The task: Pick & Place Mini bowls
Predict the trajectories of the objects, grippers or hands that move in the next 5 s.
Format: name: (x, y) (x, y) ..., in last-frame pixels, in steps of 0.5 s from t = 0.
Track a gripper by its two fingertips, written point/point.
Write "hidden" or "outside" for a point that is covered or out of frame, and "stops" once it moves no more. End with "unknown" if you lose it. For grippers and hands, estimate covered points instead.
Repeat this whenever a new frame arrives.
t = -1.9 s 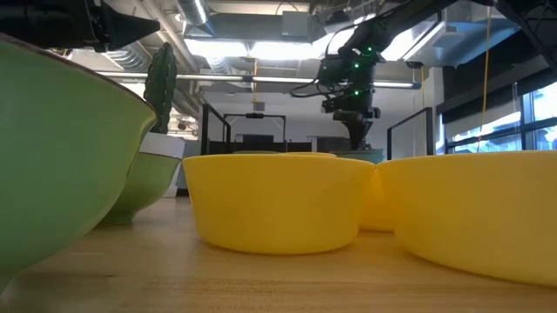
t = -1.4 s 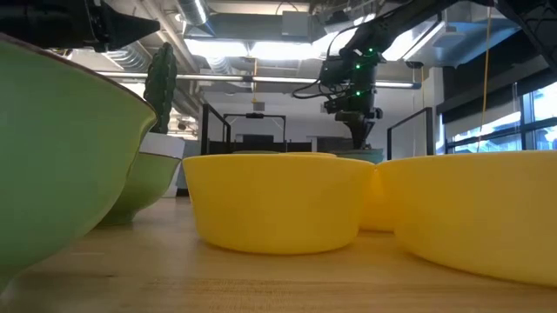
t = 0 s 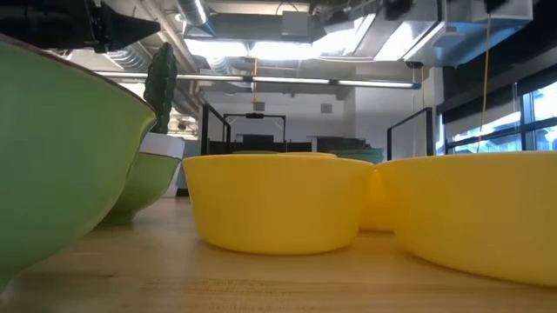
robot's left gripper: (161, 27)/(161, 27) (161, 28)/(161, 28) (162, 32)/(162, 32) (162, 36)/(162, 36) outside (206, 1)/(206, 1) (196, 18)/(195, 11) (148, 115)/(136, 118) (134, 136)/(107, 138) (158, 150)/(136, 149) (131, 189)/(105, 192)
robot's right gripper: outside outside (455, 31)/(455, 31) outside (483, 4)/(481, 5) (468, 35)/(467, 36) outside outside outside outside outside

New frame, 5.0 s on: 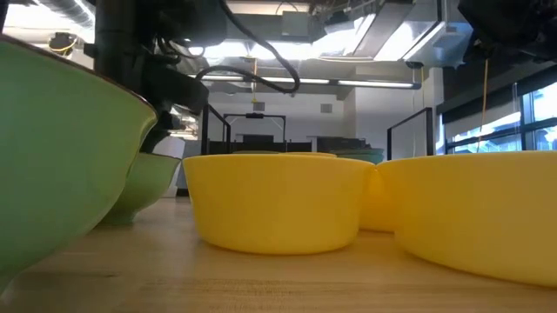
green mini bowl: (118, 185) (112, 183) (104, 116) (129, 61) (156, 71) (223, 22) (252, 29) (257, 73) (261, 118) (262, 141) (261, 149)
robot's left gripper: (131, 189)/(105, 192) (122, 189)/(114, 190) (151, 106)/(151, 106) (160, 76)/(159, 76) (169, 115)/(169, 114) outside (262, 53)/(262, 53) (256, 121)/(256, 121) (252, 126)/(252, 126) (250, 142)/(250, 142) (251, 149)/(251, 149)

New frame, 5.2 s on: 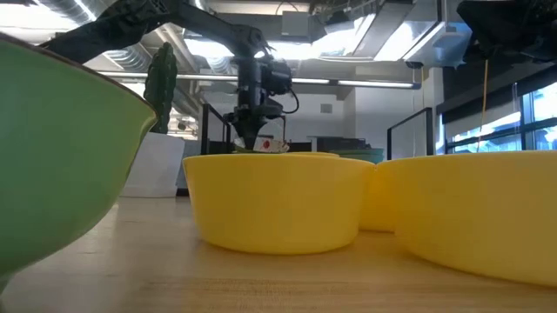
robot's left gripper: (247, 153)/(247, 153) (244, 156)/(246, 156) (238, 155)/(242, 156) (241, 144)/(246, 145) (251, 137)/(256, 139) (252, 138)/(256, 139) (250, 138)/(255, 139) (250, 139)/(254, 139) (253, 132)/(252, 133) (253, 136)/(254, 137) (262, 135)/(262, 135)

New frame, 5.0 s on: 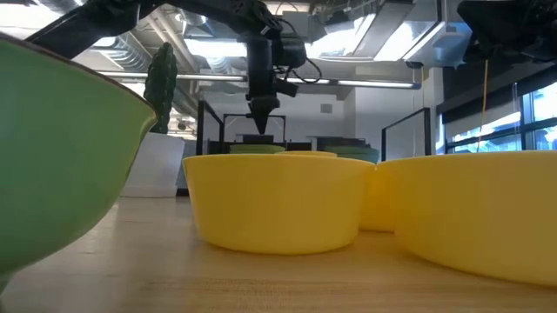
robot's left gripper: (262, 134)/(262, 134) (259, 148)/(259, 148) (259, 149)/(259, 149) (255, 148)/(255, 148) (251, 142)/(251, 142) (256, 124)/(256, 124) (254, 126)/(254, 126) (254, 127)/(254, 127) stops

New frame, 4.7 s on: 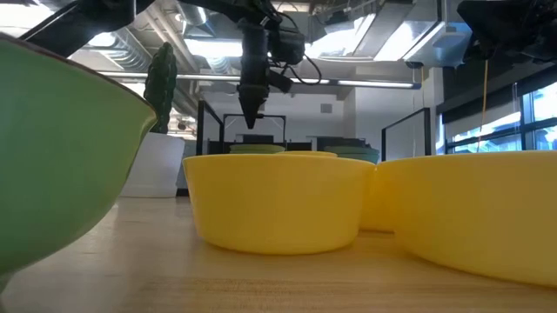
robot's left gripper: (250, 128)/(250, 128) (250, 128)/(250, 128) (250, 128)/(250, 128) (250, 128)/(250, 128) (250, 128)/(250, 128) (250, 128)/(250, 128) (250, 128)/(250, 128) (249, 128)/(249, 128) (244, 129)/(244, 129) (250, 124)/(250, 124) (250, 8)/(250, 8)

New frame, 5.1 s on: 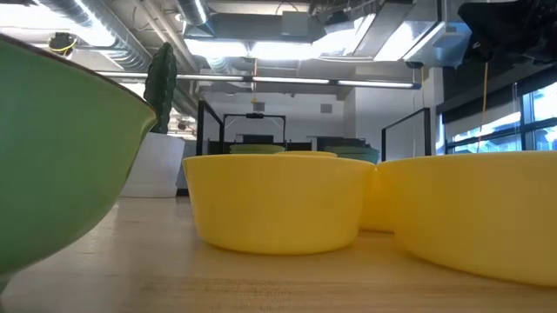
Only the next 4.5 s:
teal mini bowl: hidden hidden hidden hidden hidden hidden hidden hidden (372, 9) (354, 54)
robot's left gripper: outside (196, 1)/(196, 1) (201, 40)/(201, 40) (200, 48)/(200, 48) stops
robot's right gripper: (466, 4)/(464, 5) outside (443, 29)/(441, 32) outside/(550, 86) outside outside outside outside (382, 14)/(382, 15) (367, 53)/(367, 53)

